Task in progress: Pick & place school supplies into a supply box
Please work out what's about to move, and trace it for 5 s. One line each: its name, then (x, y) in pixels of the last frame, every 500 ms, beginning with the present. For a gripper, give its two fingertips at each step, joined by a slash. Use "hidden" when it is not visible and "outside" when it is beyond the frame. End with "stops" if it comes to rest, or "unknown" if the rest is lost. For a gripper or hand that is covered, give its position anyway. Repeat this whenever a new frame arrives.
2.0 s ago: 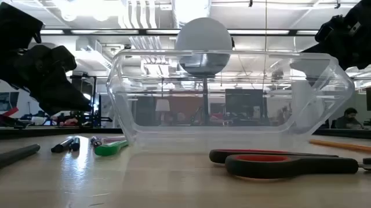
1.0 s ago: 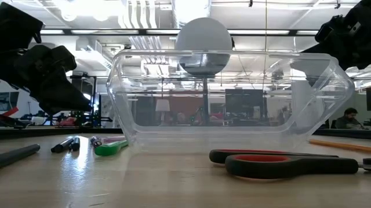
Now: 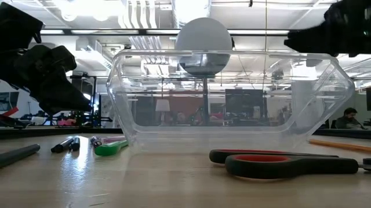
clear plastic supply box: (228, 103) (228, 103) (228, 103) (228, 103) (228, 103) (228, 103) (201, 106) (190, 107) stops
green highlighter: (112, 148) (112, 148) (112, 148) (112, 148) (112, 148) (112, 148) (107, 147) (100, 148) stops
silver-tipped pen: (96, 142) (96, 142) (96, 142) (96, 142) (96, 142) (96, 142) (90, 143) (84, 143) stops
robot's left gripper: (90, 106)/(89, 100) (101, 83)/(105, 71) (105, 79)/(108, 67) (90, 56)/(90, 41) (29, 74)/(12, 51) (15, 118)/outside (26, 119)/(11, 106) (30, 122)/(16, 110) (22, 121)/(7, 108) (22, 121)/(6, 109) (24, 122)/(9, 109)
robot's right gripper: (285, 38)/(283, 44) (277, 44)/(277, 53) (263, 43)/(264, 53) (335, 74)/(341, 84) outside (336, 73)/(365, 98) (296, 118)/(310, 131) (294, 78)/(287, 98) (271, 135)/(269, 137) (270, 160)/(267, 151) (291, 207)/(280, 188)

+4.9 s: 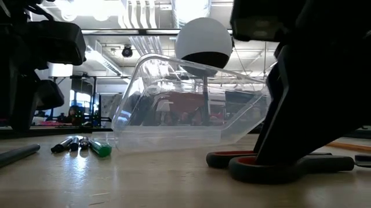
clear plastic supply box: (190, 107) (190, 107) (190, 107) (190, 107) (192, 110) (213, 117) (225, 122) (226, 126) (227, 131) (203, 129) (173, 126)
black and red scissors: (306, 164) (320, 168) (361, 69) (216, 39) (171, 74) (185, 109) (196, 131) (200, 137) (205, 142) (184, 142) (156, 140)
orange pencil: (344, 146) (344, 146) (344, 146) (344, 146) (344, 146) (344, 146) (344, 146) (344, 146) (344, 146) (320, 124) (291, 97)
green highlighter: (100, 148) (100, 148) (100, 148) (100, 148) (99, 148) (98, 149) (97, 149) (97, 149) (97, 149) (90, 149) (81, 149)
dark gray marker: (16, 155) (16, 155) (16, 155) (16, 155) (16, 155) (16, 155) (16, 155) (16, 155) (16, 155) (12, 155) (8, 155)
robot's left gripper: (23, 122)/(9, 109) (23, 122)/(9, 110) (27, 120)/(13, 107) (34, 117)/(29, 103) (45, 115)/(50, 101) (54, 117)/(60, 104) stops
robot's right gripper: (278, 186)/(271, 170) outside outside (199, 33)/(199, 35) (153, 68)/(153, 70) (153, 98)/(154, 103) (167, 104)/(173, 112) (283, 94)/(293, 95) outside (370, 163)/outside outside

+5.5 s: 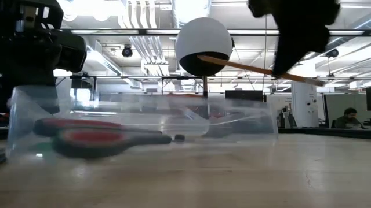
clear plastic supply box: (143, 123) (146, 127) (149, 131) (171, 133) (208, 133) (222, 133) (236, 132) (244, 132) (250, 131) (259, 131) (277, 130)
black and red scissors: (129, 139) (132, 141) (135, 144) (155, 145) (186, 145) (198, 144) (209, 143) (217, 143) (225, 144) (238, 144) (267, 143)
orange pencil: (261, 70) (226, 89) (191, 107) (187, 124) (218, 133) (233, 135) (249, 137) (257, 138) (262, 139) (272, 141) (299, 144)
green highlighter: (72, 148) (79, 148) (86, 148) (90, 148) stops
robot's left gripper: (55, 118)/(59, 105) (59, 115)/(64, 102) (70, 118)/(76, 109) (93, 102)/(97, 93) (83, 110)/(88, 103) (109, 106)/(115, 100) (118, 101)/(123, 94) (116, 102)/(121, 96) (118, 107)/(123, 100) (148, 114)/(154, 106) (204, 101)/(210, 96)
robot's right gripper: (277, 76)/(277, 76) (206, 57)/(206, 57) (190, 97)/(190, 97) (228, 141)/(227, 142) (251, 128)/(250, 129) (272, 134)/(271, 135) (270, 139)/(269, 140) (291, 130)/(286, 129) (288, 89)/(286, 95) (290, 103)/(287, 104) (315, 98)/(314, 97)

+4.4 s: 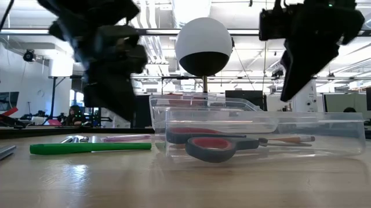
clear plastic supply box: (256, 131) (273, 130) (284, 129) stops
black and red scissors: (232, 144) (261, 143) (278, 143) stops
orange pencil: (267, 140) (294, 143) (310, 146) stops
yellow highlighter: hidden hidden (181, 136) (181, 136) (181, 136) (161, 128) (178, 139) (178, 139) (178, 139) (177, 126) (188, 131)
pink pen: (125, 139) (125, 139) (125, 139) (125, 139) (125, 139) (125, 138) (125, 139) (125, 139) (125, 139) (118, 138) (113, 138)
robot's left gripper: (135, 114)/(140, 105) (200, 108)/(206, 102) (169, 90)/(174, 88) (170, 115)/(175, 113) (165, 138)/(169, 138) (157, 118)/(157, 118) (173, 68)/(173, 68) (171, 100)/(173, 98) (168, 148)/(169, 151) (154, 135)/(154, 135) (172, 68)/(172, 68)
robot's right gripper: (286, 99)/(284, 101) (309, 98)/(308, 97) (326, 103)/(328, 102) (322, 104)/(324, 105) (321, 105)/(325, 106) (315, 102)/(320, 103) (308, 100)/(313, 101) (314, 102)/(320, 104) (314, 102)/(320, 104) (315, 103)/(320, 105) (309, 101)/(313, 102)

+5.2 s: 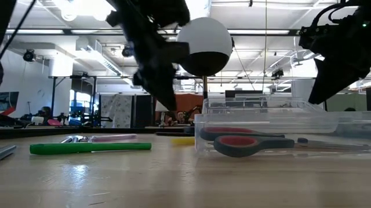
yellow highlighter: (196, 141) (196, 141) (187, 140) (135, 131) (190, 61) (266, 83) (313, 145) (318, 151) stops
robot's left gripper: (174, 104)/(175, 103) (184, 134)/(194, 134) (161, 167)/(161, 168) (126, 125)/(127, 125) (183, 42)/(184, 40) (255, 66)/(256, 65) (234, 77)/(243, 69) (178, 82)/(178, 84) (179, 115)/(177, 117) (171, 125)/(169, 127) (174, 120)/(173, 122)
robot's right gripper: (311, 103)/(315, 103) (316, 107)/(320, 107) (317, 107)/(321, 107) (313, 105)/(317, 104) (309, 100)/(314, 100) (313, 73)/(316, 76) (320, 79)/(322, 81) (301, 72)/(302, 74) (295, 80)/(300, 83) (263, 78)/(270, 83) (255, 75)/(262, 80)

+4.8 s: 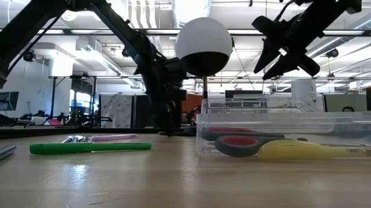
black pen: (179, 134) (178, 134) (174, 134) (168, 135) (169, 106) (198, 71) (252, 72) (269, 103) (261, 123) (260, 126) (260, 126)
robot's left gripper: (172, 129)/(171, 131) (177, 124)/(176, 126) (168, 134)/(167, 135) (167, 136)/(167, 137) (163, 110)/(163, 110) (197, 62)/(197, 62) (252, 64)/(252, 63) (273, 98)/(274, 97) (242, 96)/(250, 85) (186, 62)/(193, 53) (125, 66)/(132, 55)
robot's right gripper: (255, 74)/(262, 79) (255, 76)/(262, 81) (256, 77)/(263, 82) (256, 78)/(263, 82) (256, 78)/(263, 82) (257, 73)/(264, 77) (269, 62)/(275, 66) (281, 69)/(287, 72) (279, 71)/(284, 74) (243, 93)/(247, 96) (216, 121)/(221, 122)

